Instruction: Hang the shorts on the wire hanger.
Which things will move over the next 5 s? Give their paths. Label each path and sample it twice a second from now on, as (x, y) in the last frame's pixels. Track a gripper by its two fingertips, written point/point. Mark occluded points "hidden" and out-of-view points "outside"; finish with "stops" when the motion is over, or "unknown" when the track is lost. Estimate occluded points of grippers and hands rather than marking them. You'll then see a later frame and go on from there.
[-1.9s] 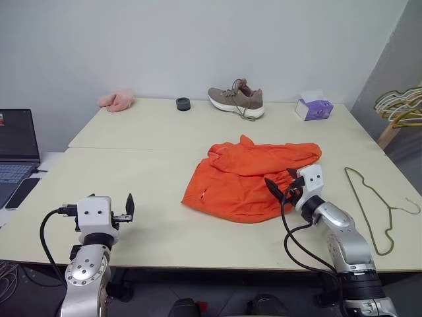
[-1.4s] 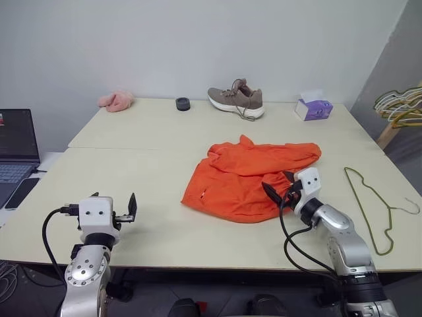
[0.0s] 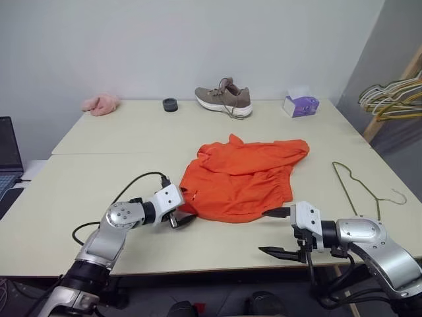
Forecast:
orange shorts: (241, 178) (235, 174) (229, 170) (221, 182) (224, 195) (200, 89) (196, 134) (199, 183) (203, 213) (204, 230) (207, 231)
olive green wire hanger: (365, 199) (354, 192) (344, 186) (340, 184) (349, 190) (342, 184) (336, 180) (341, 184) (343, 185) (343, 185) (348, 188)
left gripper: (187, 190)/(198, 215) (187, 185)/(193, 197) (185, 180)/(187, 182) (172, 213)/(173, 217) (153, 188)/(153, 191) (136, 28)/(138, 32) (142, 140)/(145, 144) (148, 230)/(150, 233) (152, 277)/(153, 280) (155, 291)/(155, 307) (177, 224)/(184, 254)
right gripper: (258, 248)/(262, 213) (257, 226)/(259, 195) (255, 204)/(256, 176) (255, 200)/(255, 197) (269, 191)/(269, 187) (245, 64)/(245, 61) (232, 137)/(232, 134) (246, 211)/(246, 208) (262, 245)/(261, 242) (272, 270)/(264, 255) (268, 213)/(272, 185)

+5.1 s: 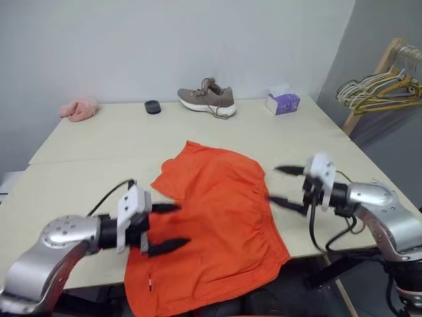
orange shorts: (208, 231) (194, 235) (190, 236) stops
olive green wire hanger: (349, 189) (332, 181) (325, 180) (315, 174) (288, 144) (245, 157) (231, 153) (226, 153) (222, 160) (218, 169) (218, 177)
left gripper: (183, 207)/(191, 240) (216, 192)/(220, 227) (220, 188)/(222, 224) (205, 175)/(212, 206) (170, 146)/(187, 164) (189, 177)/(200, 192) (194, 188)/(204, 205) (202, 199)/(205, 203) (193, 194)/(195, 197) (181, 188)/(183, 191) (183, 193)/(185, 197)
right gripper: (266, 197)/(274, 168) (328, 187)/(349, 179) (329, 198)/(344, 193) (332, 188)/(336, 186) (316, 153)/(319, 150) (268, 141)/(270, 138) (255, 132)/(256, 129) (251, 132)/(252, 129) (256, 158)/(262, 142) (264, 189)/(276, 158) (261, 193)/(269, 172)

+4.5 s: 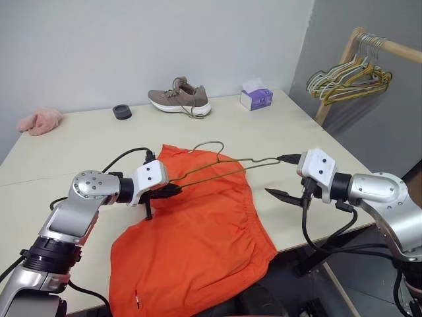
orange shorts: (189, 235) (189, 235) (188, 235) (187, 235) (182, 237) (177, 239) (173, 240) (173, 240) (171, 240) (174, 240) (190, 236)
olive green wire hanger: (218, 169) (218, 177) (218, 185) (229, 191) (278, 193) (289, 194) (256, 186) (268, 192) (281, 210) (259, 215) (267, 205)
left gripper: (181, 188)/(183, 191) (183, 193)/(185, 197) (185, 199)/(187, 203) (192, 195)/(195, 208) (181, 182)/(188, 202) (176, 179)/(184, 203) (171, 186)/(181, 210) (173, 187)/(181, 211) stops
right gripper: (264, 189)/(276, 158) (261, 193)/(269, 172) (258, 197)/(263, 187) (262, 206)/(264, 203) (301, 222)/(302, 218) (308, 228)/(310, 225) (278, 217)/(280, 213) (292, 222)/(293, 219) (307, 241)/(308, 238) (286, 247)/(287, 244) (293, 232)/(294, 228)

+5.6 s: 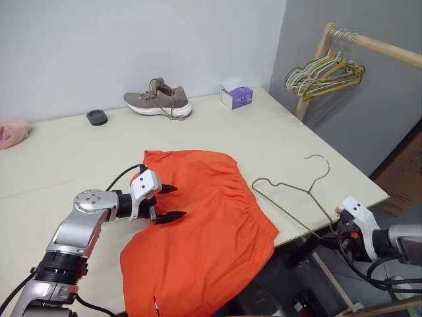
orange shorts: (196, 235) (193, 236) (188, 236) (187, 236) (187, 236) (190, 234) (191, 232) (188, 226) (186, 228) stops
olive green wire hanger: (304, 204) (303, 217) (289, 220) (280, 213) (268, 197) (258, 189) (247, 174) (231, 150) (217, 168) (204, 178) (203, 177)
left gripper: (178, 189)/(187, 213) (183, 191)/(191, 215) (182, 190)/(191, 214) (179, 184)/(188, 207) (175, 175)/(186, 197) (169, 167)/(182, 188) (161, 159)/(178, 177) (155, 149)/(173, 167) (160, 140)/(172, 165) (176, 156)/(180, 182) (177, 168)/(180, 184)
right gripper: (318, 242)/(319, 238) (316, 258)/(318, 254) (308, 262)/(309, 259) (297, 253)/(298, 249) (282, 238)/(284, 235) (269, 225)/(270, 222) (256, 207)/(257, 204) (246, 183)/(248, 180) (247, 188)/(248, 184) (242, 188)/(243, 185) (241, 187)/(242, 184)

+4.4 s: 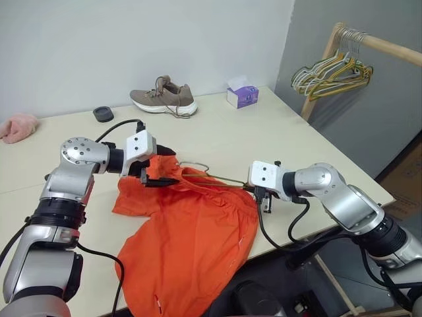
orange shorts: (185, 230) (184, 230) (183, 230) (184, 232) (181, 233) (179, 233) (186, 234) (197, 236) (208, 238) (208, 238) (211, 236)
olive green wire hanger: (204, 178) (203, 177) (202, 177) (204, 180) (197, 174) (194, 159) (193, 159) (189, 167) (185, 175) (182, 185) (191, 190)
left gripper: (176, 153)/(180, 182) (177, 166)/(180, 184) (178, 178)/(181, 185) (181, 191)/(184, 194) (172, 191)/(173, 193) (169, 181)/(171, 184) (168, 185)/(170, 187) (163, 196)/(165, 199) (158, 207)/(160, 210) (152, 209)/(153, 212) (159, 207)/(161, 209)
right gripper: (242, 188)/(243, 185) (241, 187)/(242, 184) (240, 186)/(242, 183) (244, 189)/(245, 185) (278, 207)/(282, 183) (239, 226)/(251, 206) (231, 224)/(243, 209) (245, 208)/(252, 199) (260, 192)/(262, 190) (259, 195)/(261, 192) (252, 198)/(255, 191)

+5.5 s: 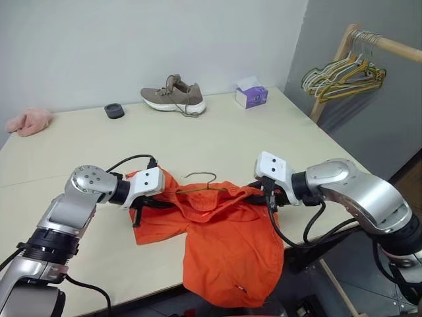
orange shorts: (216, 234) (216, 234) (216, 234) (226, 233) (232, 230) (243, 225) (284, 210) (361, 193) (398, 179) (404, 182) (405, 184)
olive green wire hanger: (206, 193) (209, 195) (212, 193) (224, 186) (234, 185) (259, 174) (321, 165) (405, 160) hidden hidden hidden
left gripper: (174, 203)/(175, 206) (178, 205)/(179, 208) (183, 205)/(184, 208) (185, 193)/(187, 195) (173, 164)/(177, 184) (170, 157)/(181, 180) (235, 160)/(245, 188) (294, 147)/(308, 181) (329, 116)/(349, 153) (350, 107)/(371, 146) (355, 114)/(375, 154)
right gripper: (241, 200)/(246, 186) (255, 207)/(260, 181) (240, 204)/(243, 192) (246, 198)/(248, 195) (259, 201)/(261, 198) (277, 199)/(278, 195) (321, 197)/(322, 194) (392, 194)/(393, 191) outside outside outside

